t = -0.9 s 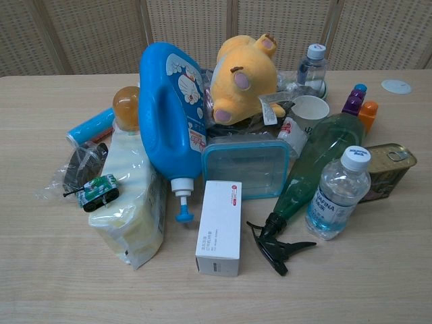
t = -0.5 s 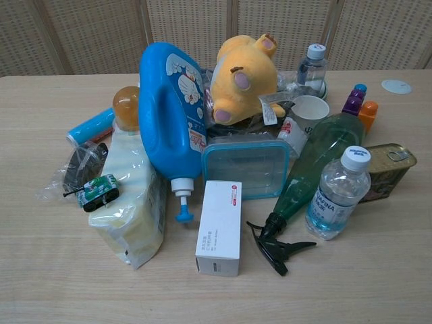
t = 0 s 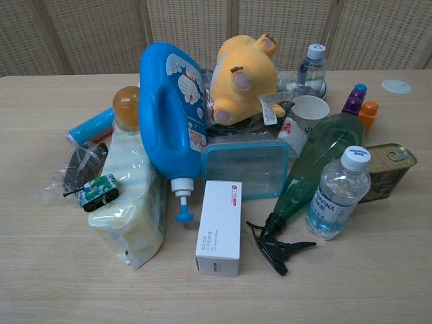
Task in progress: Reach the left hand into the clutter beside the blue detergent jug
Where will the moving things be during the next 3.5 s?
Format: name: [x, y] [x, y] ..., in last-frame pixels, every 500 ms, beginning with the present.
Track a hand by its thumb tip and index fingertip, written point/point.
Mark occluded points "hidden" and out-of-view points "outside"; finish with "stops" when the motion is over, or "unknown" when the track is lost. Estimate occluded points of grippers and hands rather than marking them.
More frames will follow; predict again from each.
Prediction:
dark item in clear plastic bag: [79, 171] [79, 171] [79, 171] [79, 171] [79, 171] [79, 170] [78, 162] [70, 134]
five-fingered robot hand: outside [0, 154]/[55, 116] [20, 171]/[99, 132] [39, 177]/[111, 147] [49, 182]/[108, 153] [61, 183]/[104, 160] [62, 175]/[101, 153] [49, 146]/[97, 124]

